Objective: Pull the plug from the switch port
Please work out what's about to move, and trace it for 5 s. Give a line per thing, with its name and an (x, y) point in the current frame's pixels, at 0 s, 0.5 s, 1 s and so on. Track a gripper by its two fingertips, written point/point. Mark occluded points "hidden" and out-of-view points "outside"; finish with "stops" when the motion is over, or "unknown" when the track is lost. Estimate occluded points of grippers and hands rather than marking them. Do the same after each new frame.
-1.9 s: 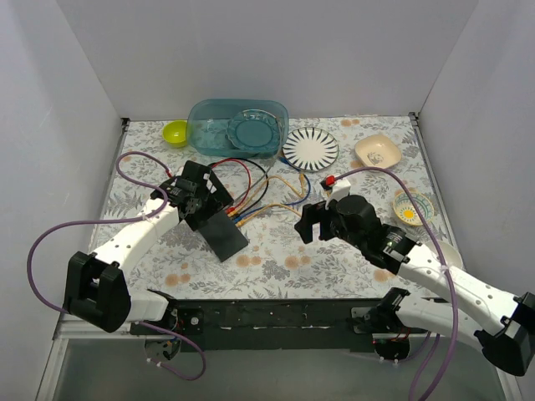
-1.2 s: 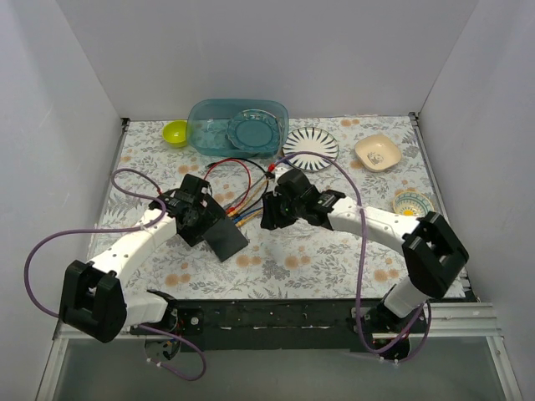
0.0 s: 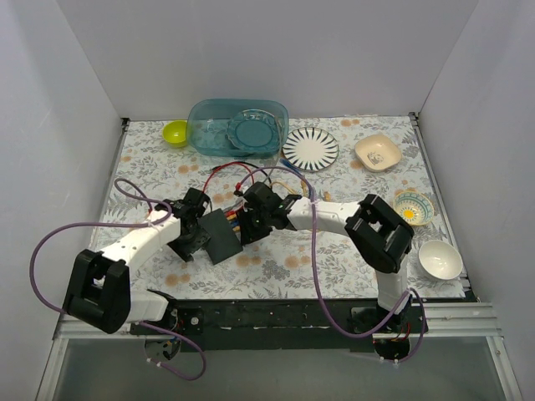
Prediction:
black network switch: (219, 236) (219, 236) (222, 237) (233, 236) (238, 227) (242, 217) (243, 215) (248, 204) (249, 197) stops
yellow ethernet cable: (284, 213) (288, 217) (292, 225) (302, 264) (270, 277) (238, 291) (228, 295) (215, 273) (212, 268) stops
blue ethernet cable: (283, 200) (283, 201) (288, 210) (306, 250) (291, 270) (275, 290) (271, 296) (249, 285) (246, 280) stops
black ethernet cable: (252, 185) (253, 186) (260, 193) (290, 224) (293, 241) (295, 259) (296, 264) (285, 262) (284, 258) stops
yellow ethernet cable: (271, 193) (271, 195) (277, 203) (299, 239) (282, 259) (264, 279) (258, 285) (239, 275) (239, 268) stops
red ethernet cable: (232, 181) (232, 182) (238, 186) (268, 206) (279, 220) (289, 235) (293, 239) (289, 243) (289, 235) stops
gray ethernet cable: (265, 170) (265, 171) (272, 177) (301, 207) (301, 241) (301, 275) (301, 285) (295, 283) stops
robot's left gripper: (191, 258)/(202, 247) (207, 253)/(214, 246) (228, 265)/(234, 260) (232, 274)/(239, 269) (233, 263)/(240, 257) (219, 248)/(227, 241) (230, 246)/(237, 239) (230, 228)/(237, 221) (208, 214)/(222, 200) (221, 215)/(238, 197) (234, 211)/(241, 204)
robot's right gripper: (242, 242)/(248, 239) (230, 175)/(235, 174) (237, 198)/(241, 198) (274, 227)/(278, 226) (279, 247)/(285, 246) (294, 234)/(300, 233) (287, 256)/(292, 254) (262, 254)/(267, 253) (267, 224)/(284, 218) (261, 194)/(266, 195) (249, 196)/(249, 196)

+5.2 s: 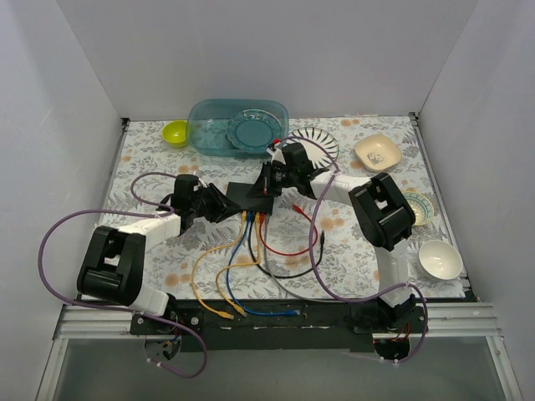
yellow ethernet cable: (212, 267) (212, 267) (212, 267) (212, 267) (212, 267) (212, 267) (212, 267) (212, 267) (212, 268) (208, 271) (188, 260)
robot's left gripper: (236, 211)/(240, 206) (230, 221)/(242, 205) (230, 223)/(241, 205) (239, 218)/(243, 208) (242, 214)/(245, 207) (242, 213)/(244, 208) (242, 214)/(245, 209) (243, 215)/(245, 212) (243, 214)/(244, 212) (239, 224)/(240, 222) (181, 219)/(187, 207)

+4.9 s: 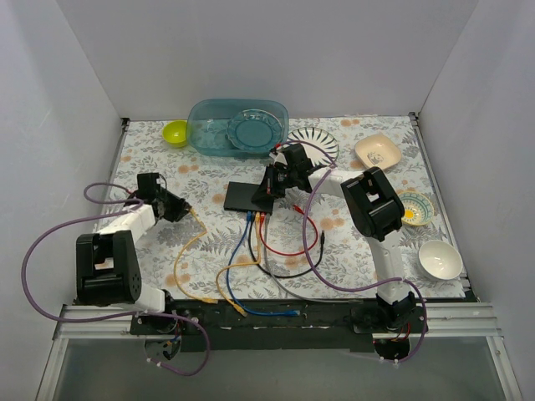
yellow ethernet cable: (190, 260) (176, 263) stops
yellow ethernet cable: (239, 268) (239, 268) (239, 268) (239, 268) (240, 267) (237, 269) (232, 273) stops
red ethernet cable: (289, 235) (289, 235) (289, 235) (289, 235) (290, 233) (288, 237) (284, 242) stops
robot's left gripper: (187, 211)/(190, 206) (202, 200)/(210, 183) (244, 220)/(251, 210) (247, 216)/(251, 211) (249, 215)/(250, 213) (247, 216)/(249, 213) (240, 224)/(242, 221) stops

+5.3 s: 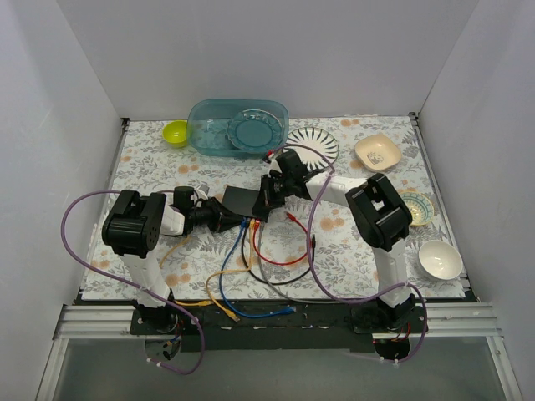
robot's left gripper: (242, 222)/(243, 219) (241, 222)/(243, 219) (236, 230)/(238, 228) (200, 220)/(206, 209) (226, 209)/(231, 199) (244, 220)/(249, 213) (247, 218)/(250, 212) stops
robot's right gripper: (253, 210)/(253, 210) (248, 220)/(248, 220) (250, 217)/(250, 217) (257, 203)/(257, 203) stops

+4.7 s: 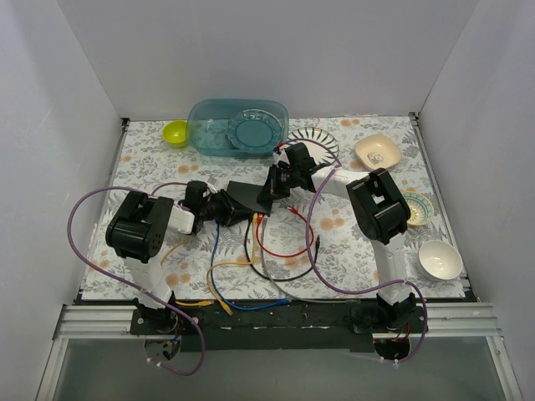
black ethernet cable: (279, 260) (279, 260) (279, 260) (273, 264) (275, 264) (276, 264) (276, 264) (276, 262) (276, 260) (273, 249) (273, 249)
robot's left gripper: (250, 216)/(252, 212) (249, 216)/(252, 212) (249, 217)/(251, 215) (242, 233)/(244, 231) (201, 230)/(211, 216) (241, 222)/(249, 213) (254, 222)/(260, 215) (251, 222)/(259, 215) (249, 218)/(255, 211) (250, 209)/(256, 203) (253, 213)/(258, 208)

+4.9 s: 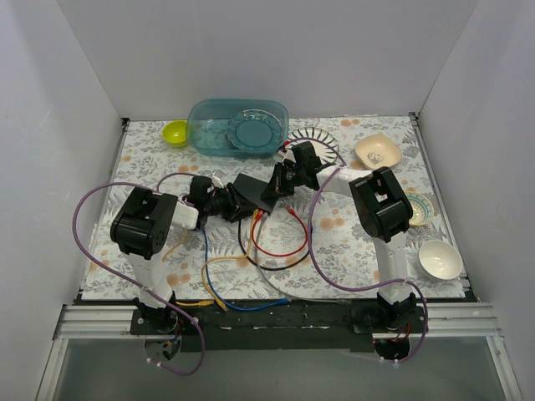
yellow ethernet cable: (227, 261) (227, 261) (228, 261) (229, 263) (218, 269) stops
robot's left gripper: (253, 213)/(257, 207) (255, 213)/(258, 210) (257, 211)/(258, 210) (256, 217)/(257, 216) (231, 224)/(233, 222) (232, 218)/(243, 207) (257, 215)/(265, 208) (262, 214)/(265, 211) (263, 212)/(267, 208) (265, 211)/(267, 209) (262, 220)/(264, 218)

